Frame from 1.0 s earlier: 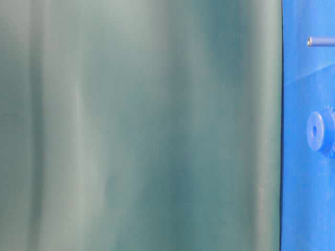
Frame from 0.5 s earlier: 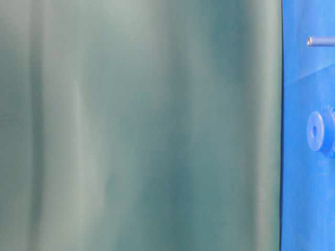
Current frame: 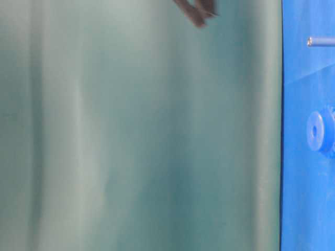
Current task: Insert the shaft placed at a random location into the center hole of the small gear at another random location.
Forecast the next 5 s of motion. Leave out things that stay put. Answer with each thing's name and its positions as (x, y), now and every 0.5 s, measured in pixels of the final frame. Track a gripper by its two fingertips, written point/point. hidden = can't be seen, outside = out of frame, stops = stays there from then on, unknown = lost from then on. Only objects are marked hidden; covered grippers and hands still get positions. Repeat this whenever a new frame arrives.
metal shaft: (329, 42) (329, 42) (329, 42) (329, 42) (314, 42) (298, 44) (284, 56) (279, 108) (278, 133) (295, 133) (277, 134)
black gripper: (214, 16)/(202, 26) (304, 44)/(284, 43) (314, 49)/(298, 46) (312, 49)/(305, 48) (294, 49)/(291, 48) (277, 51)/(274, 50) (264, 63)/(261, 62) (260, 115)/(257, 114) (259, 141)/(258, 139) (275, 142)/(273, 140) (257, 142)/(256, 139)

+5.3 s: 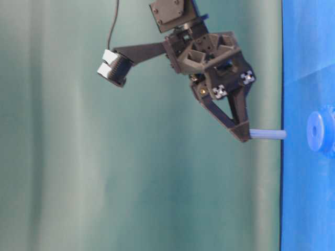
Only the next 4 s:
metal shaft: (264, 134) (276, 131) (305, 131) (325, 128) stops
black gripper: (245, 141)/(244, 139) (257, 139)/(255, 137) (286, 139)/(285, 136) (306, 136)/(305, 133) (311, 137)/(304, 132) (315, 139)/(304, 131) (288, 138)/(279, 130) (261, 137)/(254, 130) (244, 137)/(238, 130)

